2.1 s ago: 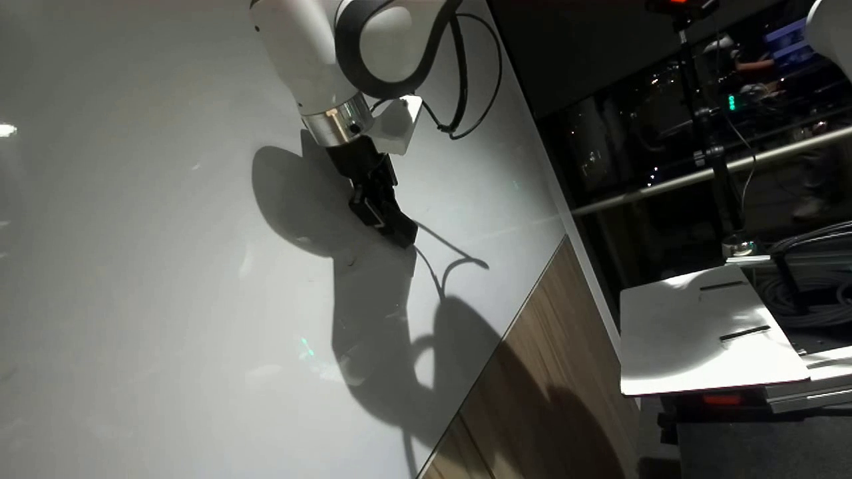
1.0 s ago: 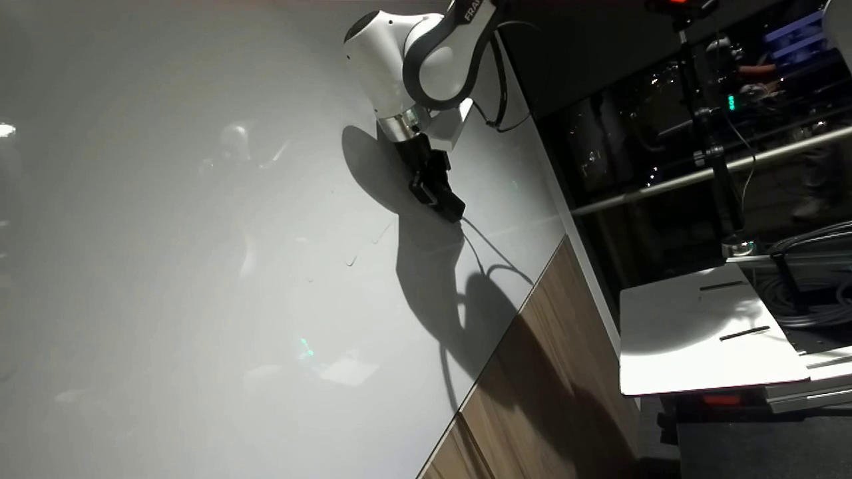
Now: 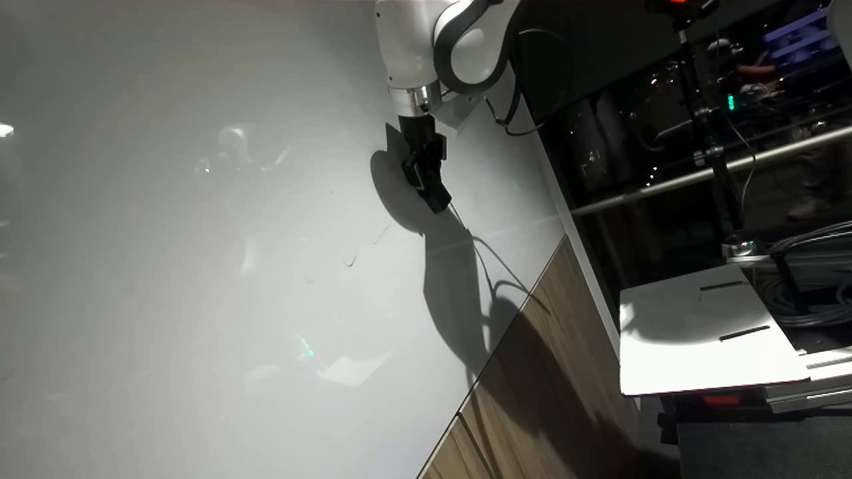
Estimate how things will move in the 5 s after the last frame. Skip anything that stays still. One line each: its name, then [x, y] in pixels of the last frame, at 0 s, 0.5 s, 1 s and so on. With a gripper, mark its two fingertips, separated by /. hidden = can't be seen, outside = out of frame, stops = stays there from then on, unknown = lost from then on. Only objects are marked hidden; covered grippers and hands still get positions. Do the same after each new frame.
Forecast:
dark whiteboard eraser: [434, 193] [423, 204] [413, 214] [391, 226] [362, 240] [333, 254] [323, 256] [321, 253] [320, 249] [354, 237] [387, 227]
gripper: [434, 182]/[425, 196] [425, 189]/[415, 203] [412, 201]/[404, 217] [399, 206]/[391, 224] [382, 208]/[373, 225] [343, 230]/[333, 250] [292, 265]/[279, 290] [278, 258]/[267, 283] [310, 239]/[301, 261] [353, 224]/[345, 243] [390, 215]/[383, 231]

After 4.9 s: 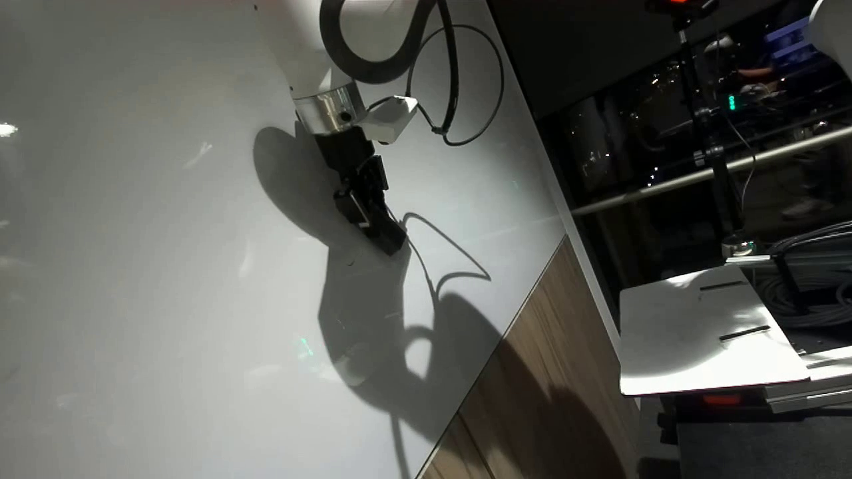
dark whiteboard eraser: [383, 232] [396, 217] [371, 238] [328, 263] [313, 269] [334, 256] [362, 229] [379, 222] [381, 223] [366, 239] [342, 239]
gripper: [381, 219]/[373, 236] [396, 203]/[388, 219] [373, 225]/[364, 242] [327, 249]/[318, 272] [312, 256]/[304, 281] [330, 247]/[323, 270] [361, 215]/[357, 235] [377, 206]/[373, 226] [380, 208]/[377, 228] [362, 225]/[359, 247] [345, 231]/[342, 254]

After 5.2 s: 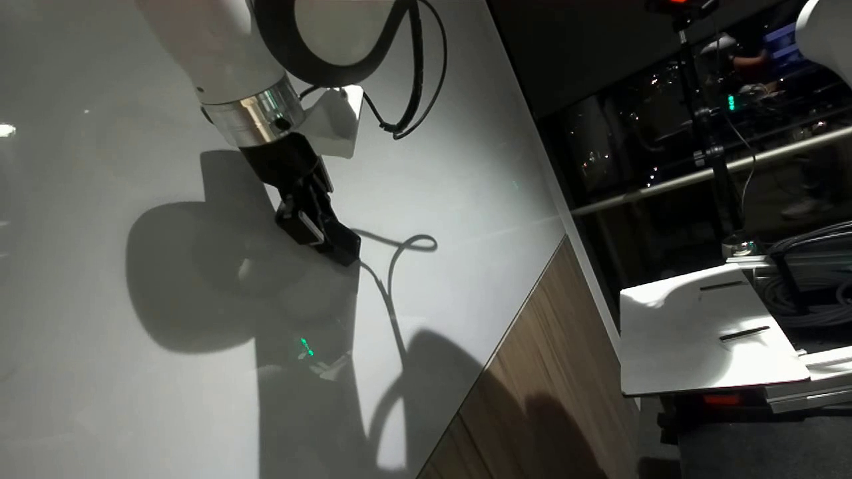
dark whiteboard eraser: [332, 238] [334, 242] [336, 246] [329, 237] [315, 219] [304, 204] [302, 200] [335, 237] [365, 252] [405, 252] [425, 224]
gripper: [331, 224]/[327, 248] [320, 214]/[315, 238] [325, 221]/[320, 245] [345, 245]/[341, 269] [340, 241]/[335, 265] [304, 186]/[294, 208] [307, 188]/[295, 209] [337, 223]/[325, 243] [366, 241]/[354, 260] [407, 240]/[397, 258] [424, 212]/[417, 229]

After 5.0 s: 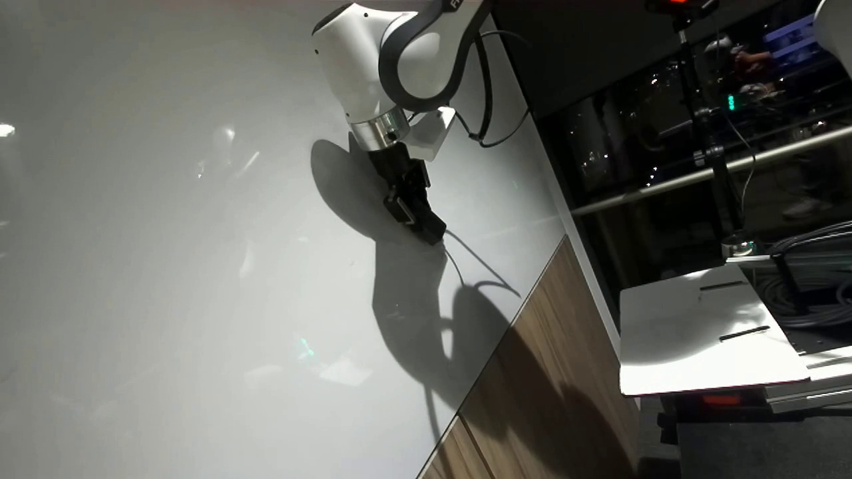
dark whiteboard eraser: [425, 224] [486, 237] [547, 250] [605, 264] [609, 289] [623, 306] [632, 313] [631, 324] [628, 334] stops
gripper: [424, 212]/[417, 229] [486, 220]/[484, 234] [574, 221]/[576, 231] [609, 257]/[611, 266] [611, 283]/[613, 293] [633, 295]/[636, 307] [637, 297]/[640, 313] [634, 292]/[638, 317] [627, 291]/[630, 318] [619, 283]/[637, 311] [594, 238]/[617, 268]

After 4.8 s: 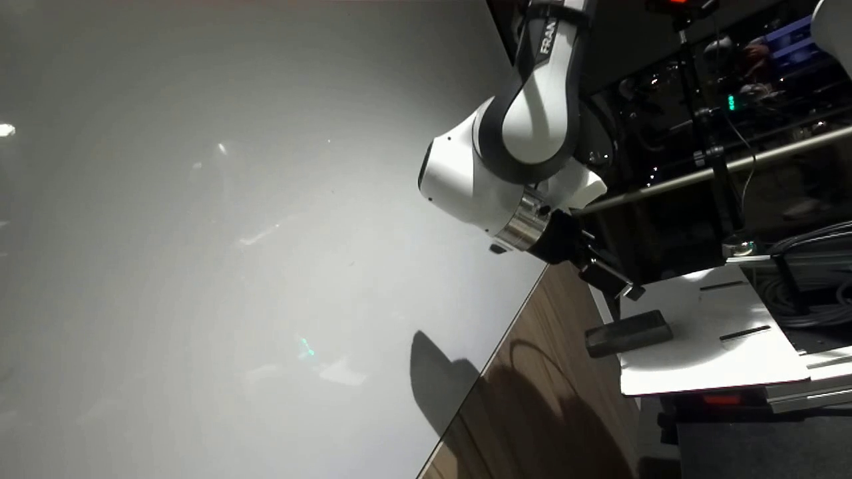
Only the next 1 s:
gripper: [613, 264]/[638, 294] [565, 195]/[574, 221] [532, 145]/[525, 166]

